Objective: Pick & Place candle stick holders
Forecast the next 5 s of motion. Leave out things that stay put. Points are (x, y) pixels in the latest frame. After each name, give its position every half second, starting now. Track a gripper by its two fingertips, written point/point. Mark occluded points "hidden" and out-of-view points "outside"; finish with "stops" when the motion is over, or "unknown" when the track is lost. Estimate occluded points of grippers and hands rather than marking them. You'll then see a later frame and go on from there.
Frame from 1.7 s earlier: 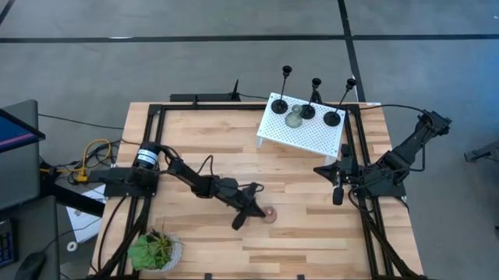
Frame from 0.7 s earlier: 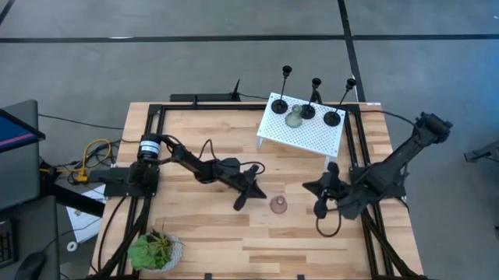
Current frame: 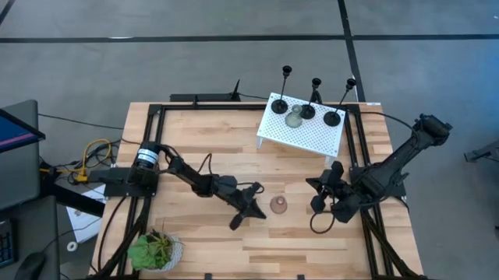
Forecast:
pink glass candle holder: (278, 205) (282, 197) (285, 188) (288, 180) stops
left gripper: (266, 219)/(267, 217) (273, 210)/(273, 208) (279, 201)/(280, 199) (286, 192)/(287, 191) (265, 191)/(265, 189) (253, 187)/(253, 186) stops
right gripper: (306, 179)/(306, 180) (304, 179)/(304, 181) (303, 180)/(303, 181) (302, 180)/(302, 182) (294, 182)/(294, 184) (293, 178)/(289, 184) (293, 175)/(288, 183) (294, 174)/(287, 182) (294, 172)/(286, 180) stops

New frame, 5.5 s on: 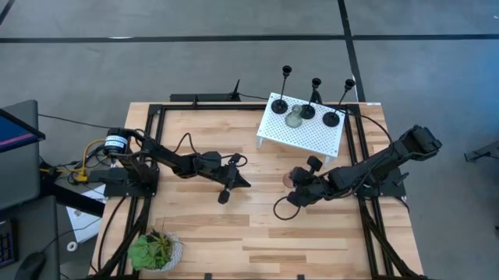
pink glass candle holder: (292, 179) (289, 187) (290, 188) (289, 188) (289, 188) (290, 188) (293, 185) (303, 171) (309, 155) (313, 138) (315, 124)
right gripper: (296, 173)/(289, 178) (295, 179)/(289, 185) (296, 180)/(290, 187) (296, 179)/(291, 189) (294, 179)/(289, 191) (293, 181)/(287, 190) (295, 178)/(291, 185) (306, 165)/(301, 171) (312, 150)/(309, 153) (314, 135)/(314, 132) (316, 123)/(318, 116)

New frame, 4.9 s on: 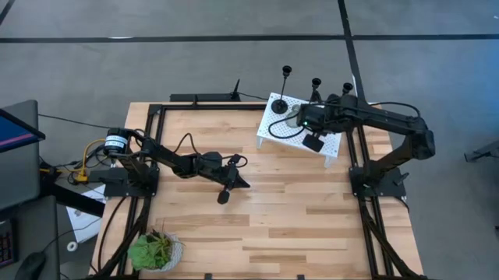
right gripper: (317, 123)/(318, 116) (315, 122)/(318, 115) (314, 122)/(317, 115) (314, 121)/(318, 115) (314, 121)/(319, 115) (314, 121)/(320, 115) (314, 122)/(323, 113) (314, 124)/(326, 111) (323, 132)/(334, 117) (332, 139)/(342, 123) (336, 142)/(347, 127)

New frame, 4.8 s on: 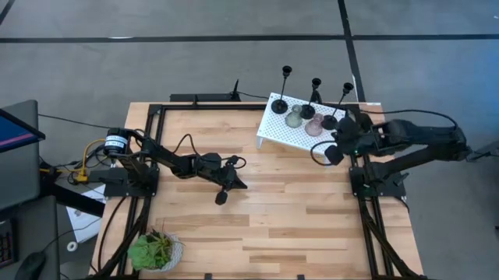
left gripper: (247, 188)/(247, 187) (247, 188)/(247, 187) (248, 188)/(248, 187) (248, 187)/(248, 186) (248, 187)/(248, 185) (248, 187)/(248, 185) (248, 187)/(248, 185) (248, 187)/(248, 185) (248, 187)/(248, 185) (233, 178)/(233, 177) (218, 170)/(218, 168)
right gripper: (337, 143)/(347, 126) (335, 141)/(346, 129) (333, 139)/(346, 132) (331, 137)/(345, 135) (330, 135)/(345, 134) (324, 136)/(338, 131) (325, 136)/(335, 132) (322, 132)/(326, 131) (315, 136)/(316, 135) (320, 143)/(321, 143) (325, 151)/(326, 151)

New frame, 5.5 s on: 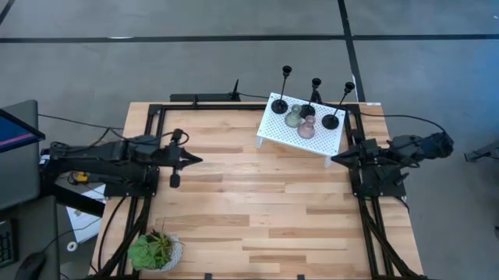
left gripper: (203, 161)/(203, 159) (197, 169)/(197, 168) (197, 174)/(197, 172) (198, 174)/(198, 172) (198, 172)/(198, 171) (197, 171)/(197, 170) (197, 171)/(197, 170) (197, 170)/(197, 169) (198, 171)/(198, 169) (199, 175)/(199, 174) (201, 178)/(201, 176)
right gripper: (331, 158)/(331, 159) (336, 160)/(336, 162) (336, 158)/(336, 159) (329, 161)/(329, 162) (326, 154)/(326, 156) (328, 152)/(328, 154) (321, 156)/(321, 158) (314, 161)/(314, 162) stops

